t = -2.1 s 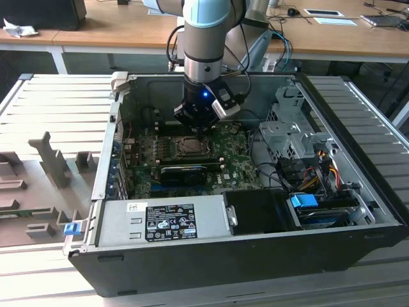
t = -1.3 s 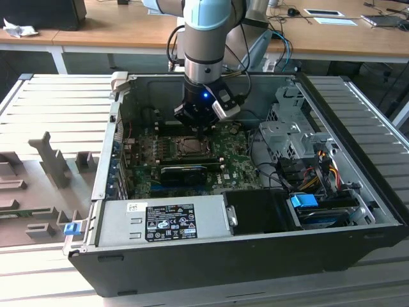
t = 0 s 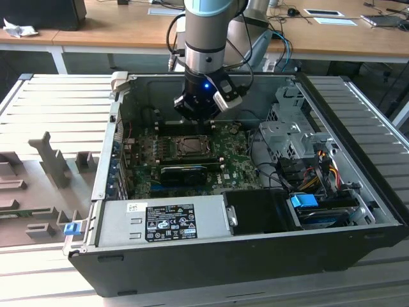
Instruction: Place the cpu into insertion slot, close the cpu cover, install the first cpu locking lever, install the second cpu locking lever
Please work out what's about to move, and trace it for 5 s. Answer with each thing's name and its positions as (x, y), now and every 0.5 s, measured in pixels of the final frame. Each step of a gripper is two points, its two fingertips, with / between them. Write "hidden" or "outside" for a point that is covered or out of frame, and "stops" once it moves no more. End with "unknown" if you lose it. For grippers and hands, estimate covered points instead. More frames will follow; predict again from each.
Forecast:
gripper: (201, 134)/(200, 134) (201, 135)/(201, 136) (201, 136)/(201, 136) (201, 136)/(201, 136) (201, 137)/(201, 137) (201, 137)/(201, 137) (201, 138)/(201, 138) (202, 141)/(202, 141) (202, 142)/(202, 142) (203, 142)/(202, 142) (203, 145)/(203, 145)

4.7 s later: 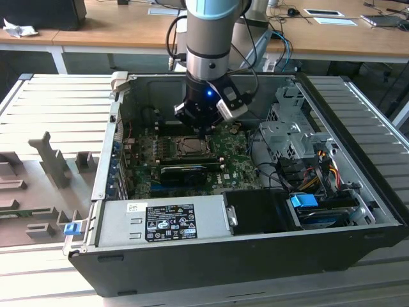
gripper: (203, 143)/(203, 143) (204, 147)/(203, 147) (204, 146)/(204, 146) (205, 149)/(204, 149) (204, 153)/(204, 153) (204, 154)/(204, 154) (204, 151)/(204, 151) (204, 150)/(204, 150) (201, 150)/(201, 150) (199, 153)/(199, 153) (194, 154)/(194, 154)

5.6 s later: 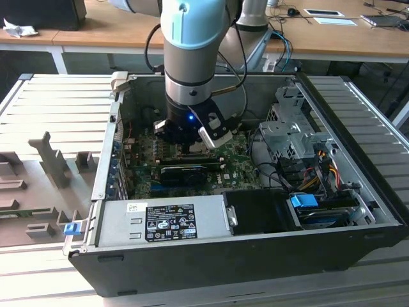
gripper: (187, 158)/(187, 158) (184, 162)/(184, 162) (184, 162)/(184, 162) (184, 162)/(184, 162) (183, 163)/(183, 163) (182, 164)/(182, 164) (180, 164)/(180, 164) stops

